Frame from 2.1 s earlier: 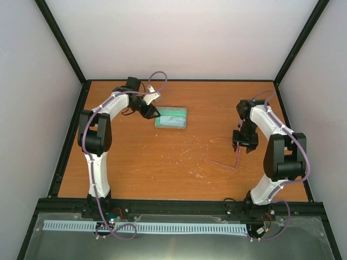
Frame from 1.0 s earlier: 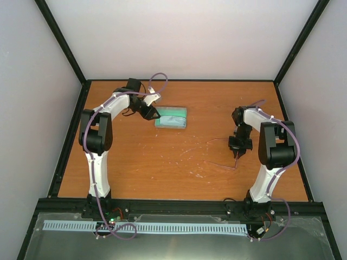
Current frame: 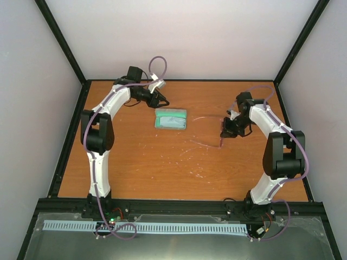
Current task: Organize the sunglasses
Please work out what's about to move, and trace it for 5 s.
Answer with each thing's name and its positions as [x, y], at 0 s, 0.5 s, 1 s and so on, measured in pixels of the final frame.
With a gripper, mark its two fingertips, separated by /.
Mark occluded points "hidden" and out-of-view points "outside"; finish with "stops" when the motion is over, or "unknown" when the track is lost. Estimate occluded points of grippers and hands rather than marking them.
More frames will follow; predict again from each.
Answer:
pink sunglasses: [214, 132] [202, 123] [195, 119] [187, 114] [183, 104] [182, 108] [181, 97] [176, 105] [173, 115] [177, 119] [182, 120]
robot's left gripper: [166, 100]/[169, 104] [178, 100]/[180, 103] [185, 97]/[187, 100] [186, 98]/[188, 101] [185, 104]/[187, 106] [170, 100]/[171, 101] [160, 116]/[160, 116] [171, 118]/[171, 119] [174, 113]/[174, 114] [158, 92]/[159, 92] [156, 110]/[157, 111]
robot's right gripper: [222, 136]/[222, 136] [209, 129]/[209, 130] [199, 127]/[199, 127] [191, 119]/[191, 119] [187, 107]/[188, 107] [188, 112]/[188, 112] [186, 100]/[186, 100] [175, 106]/[176, 106] [172, 119]/[173, 119] [177, 123]/[178, 123] [183, 123]/[183, 123]

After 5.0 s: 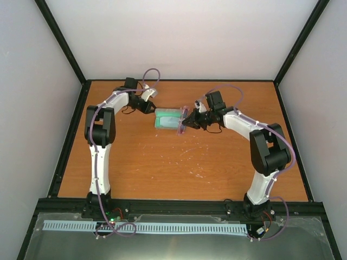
green-lined glasses case: [170, 119] [172, 120] [175, 119] [175, 120] [177, 120] stops
robot's left gripper: [156, 110]/[157, 111] [160, 121]/[161, 121] [164, 123]/[164, 123] [164, 121]/[165, 121] [165, 119]/[165, 119] [166, 118]/[167, 118] [168, 118]/[169, 119] [168, 118]/[169, 119] [169, 115]/[169, 115] stops

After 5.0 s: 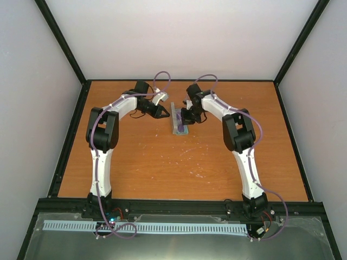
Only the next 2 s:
robot's right gripper: [182, 125]/[182, 125] [185, 123]/[186, 123] [189, 122]/[189, 122] [186, 123]/[187, 123] [185, 124]/[185, 124]

